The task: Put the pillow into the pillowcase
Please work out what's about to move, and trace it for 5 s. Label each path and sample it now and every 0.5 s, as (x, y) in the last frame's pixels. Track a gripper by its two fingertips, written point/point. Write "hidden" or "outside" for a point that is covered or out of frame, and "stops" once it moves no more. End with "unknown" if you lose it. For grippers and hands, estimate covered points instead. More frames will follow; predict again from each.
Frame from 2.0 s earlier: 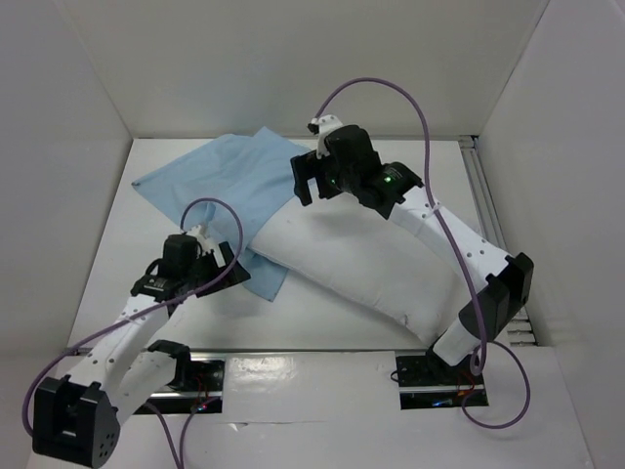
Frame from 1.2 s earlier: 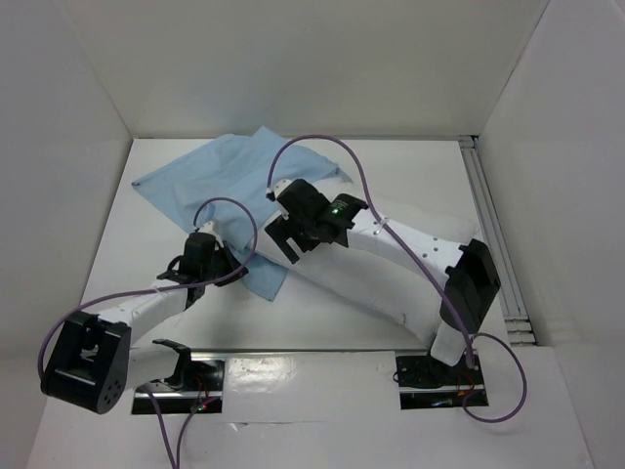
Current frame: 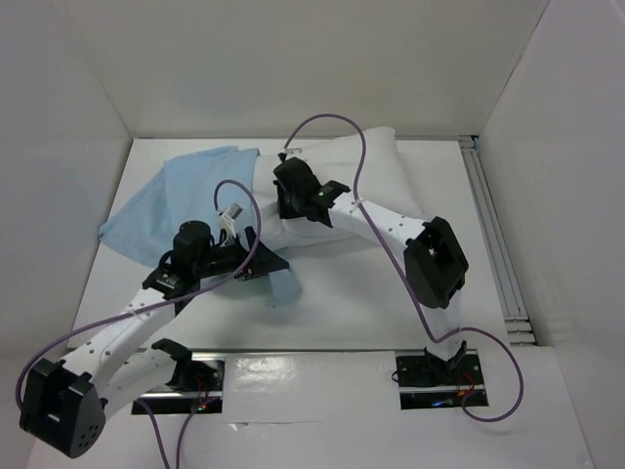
light blue pillowcase: (192, 212) (196, 213) (195, 212) (194, 210) (194, 210) (194, 210) (194, 210) (194, 210) (194, 210) (222, 239) (220, 256)
robot's left gripper: (276, 268)/(288, 263) (258, 209)/(258, 209) (235, 244)/(260, 241) (234, 249)/(242, 248) (240, 246)/(240, 246) (302, 215)/(302, 215) (240, 236)/(271, 229) (233, 247)/(258, 243) (246, 240)/(246, 240) (291, 193)/(291, 193) (273, 239)/(298, 232)
robot's right gripper: (283, 210)/(283, 210) (277, 211)/(277, 211) (276, 211)/(276, 211) (277, 211)/(277, 211) (277, 211)/(277, 211) (278, 204)/(278, 204) (284, 213)/(284, 213) (283, 210)/(283, 210) (283, 210)/(283, 210) (290, 174)/(290, 174) (292, 222)/(297, 222)

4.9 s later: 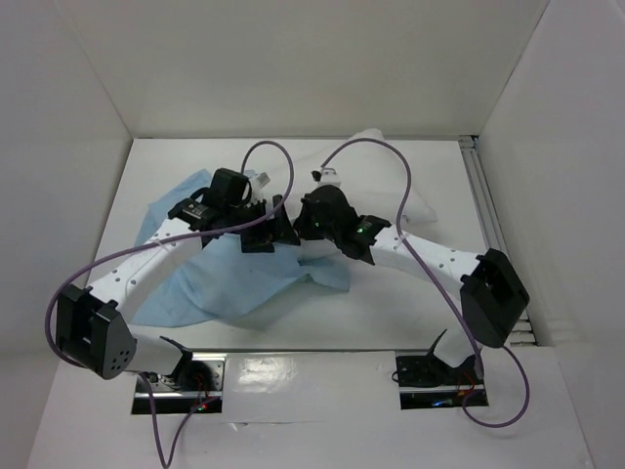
white pillow: (327, 203) (319, 209) (319, 210) (316, 210) (339, 205) (332, 232) (315, 212) (299, 184) (308, 172) stops
light blue pillowcase: (221, 256) (218, 254) (217, 255) (212, 250) (237, 238) (248, 207) (255, 179) (220, 173) (216, 170) stops
robot's left gripper: (274, 248)/(299, 240) (243, 148)/(266, 141) (253, 184)/(258, 183) (255, 171)/(255, 171) (330, 166)/(330, 166) (355, 175)/(355, 175) (333, 163)/(354, 161) (221, 192)/(249, 188) (220, 223)/(240, 218) (249, 259)/(272, 250) (270, 239)/(270, 239)
robot's right gripper: (295, 225)/(295, 225) (312, 157)/(348, 158) (375, 164)/(405, 171) (382, 183)/(382, 183) (376, 154)/(376, 154) (382, 238)/(382, 238) (346, 230)/(366, 236) (333, 170)/(372, 168) (317, 186)/(352, 176) (332, 175)/(365, 167) (361, 181)/(388, 184)

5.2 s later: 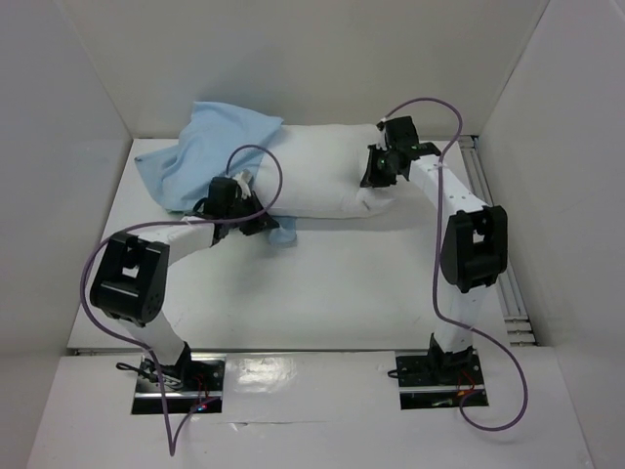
white pillow: (307, 171) (324, 154) (297, 209) (284, 224) (284, 226) (283, 224) (280, 214) (310, 219) (309, 222) (311, 209) (311, 209)
light blue pillowcase: (214, 165) (246, 156) (205, 218) (192, 236) (191, 236) (192, 235) (199, 221) (253, 201) (246, 171) stops
robot's left gripper: (278, 225)/(278, 225) (329, 151)/(329, 151) (329, 260)/(346, 257) (281, 167)/(302, 168) (224, 183)/(255, 184) (222, 183)/(222, 183) (281, 159)/(281, 159) (342, 167)/(342, 167) (301, 159)/(331, 161) (212, 211)/(245, 205) (239, 262)/(265, 255)
robot's right gripper: (362, 185)/(364, 185) (367, 140)/(367, 140) (338, 231)/(338, 231) (325, 252)/(353, 254) (362, 200)/(391, 210) (348, 215)/(371, 228) (329, 184)/(329, 184) (352, 196)/(352, 196) (348, 224)/(381, 230) (341, 187)/(377, 187) (324, 227)/(357, 221)

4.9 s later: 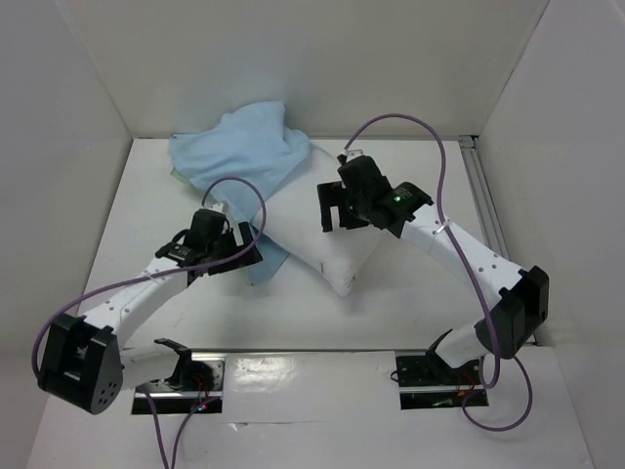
white pillow: (311, 209) (313, 180) (313, 130) (299, 197) (301, 224) (309, 232) (306, 229) (298, 231) (288, 245) (284, 221) (323, 225)
light blue pillowcase: (246, 170) (250, 162) (254, 150) (228, 189) (223, 206) (224, 204) (223, 203) (221, 202) (222, 204) (268, 151) (354, 168)
robot's left gripper: (233, 265)/(260, 258) (267, 249)/(267, 249) (309, 164)/(309, 164) (323, 259)/(332, 255) (304, 177)/(316, 181) (294, 179)/(320, 187) (290, 175)/(290, 175) (327, 149)/(327, 149) (335, 185)/(335, 185) (346, 178)/(346, 178) (321, 197)/(321, 197)
robot's right gripper: (323, 222)/(357, 217) (329, 237)/(329, 236) (327, 122)/(327, 122) (330, 230)/(330, 230) (318, 256)/(332, 254) (381, 215)/(408, 230) (355, 230)/(372, 247) (345, 157)/(345, 157) (329, 228)/(329, 228) (308, 269)/(308, 269) (303, 263)/(303, 263)

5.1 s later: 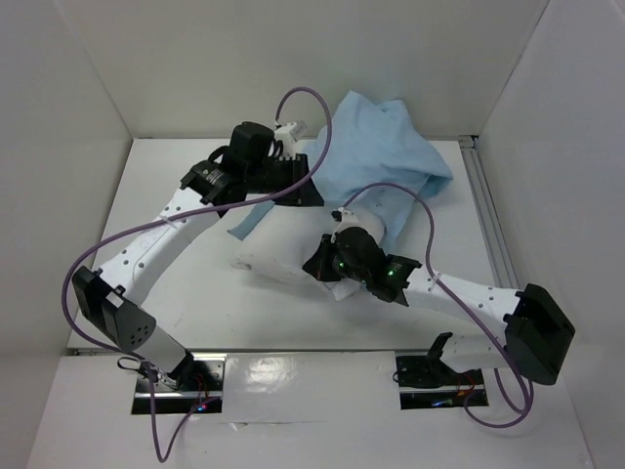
white pillow: (327, 226) (329, 224) (329, 224) (330, 224) (329, 202) (314, 220) (296, 232) (293, 233) (260, 236) (252, 237) (254, 228)
light blue pillowcase: (363, 170) (360, 166) (359, 168) (363, 168) (330, 191) (295, 174) (281, 179) stops
robot's left gripper: (317, 202)/(325, 202) (282, 188)/(282, 188) (227, 228)/(251, 220) (260, 222)/(260, 222) (263, 187)/(263, 187) (262, 240)/(262, 240) (235, 206)/(245, 208) (279, 216)/(297, 217) (263, 211)/(286, 213) (255, 255)/(288, 267) (264, 253)/(264, 253)
robot's right gripper: (306, 265)/(306, 265) (341, 248)/(343, 248) (283, 206)/(320, 206) (308, 212)/(308, 212) (338, 113)/(338, 113) (319, 200)/(319, 200) (255, 235)/(283, 226) (376, 191)/(391, 197) (299, 238)/(302, 239) (327, 234)/(354, 240) (323, 241)/(350, 245)

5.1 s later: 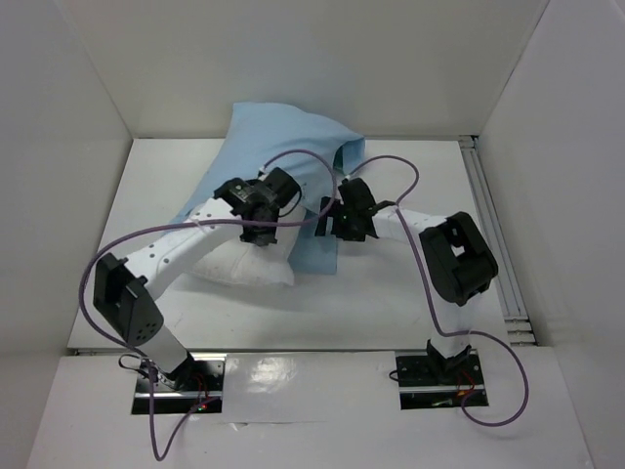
white pillow: (255, 225) (255, 215) (293, 203) (343, 223) (363, 240) (384, 235) (417, 230) (418, 232) (410, 219) (367, 214) (315, 233)
light blue pillowcase: (278, 176) (289, 171) (330, 168) (407, 196) (422, 203) (425, 201) (430, 198) (431, 200) (414, 201) (347, 205) (279, 208)
robot's left gripper: (260, 242)/(260, 242) (259, 212)/(259, 212) (281, 193)/(281, 193) (325, 221)/(351, 223) (292, 213)/(297, 214) (244, 221)/(261, 216) (302, 254)/(323, 255) (324, 244)/(345, 250) (345, 232)/(345, 232) (278, 195)/(278, 195) (247, 284)/(256, 288)
robot's right gripper: (317, 234)/(343, 238) (302, 187)/(302, 187) (312, 234)/(312, 234) (356, 246)/(388, 248) (329, 215)/(368, 214) (349, 238)/(349, 238) (410, 226)/(410, 226) (408, 218)/(408, 218) (411, 215)/(411, 215) (331, 184)/(331, 184) (308, 214)/(308, 214)

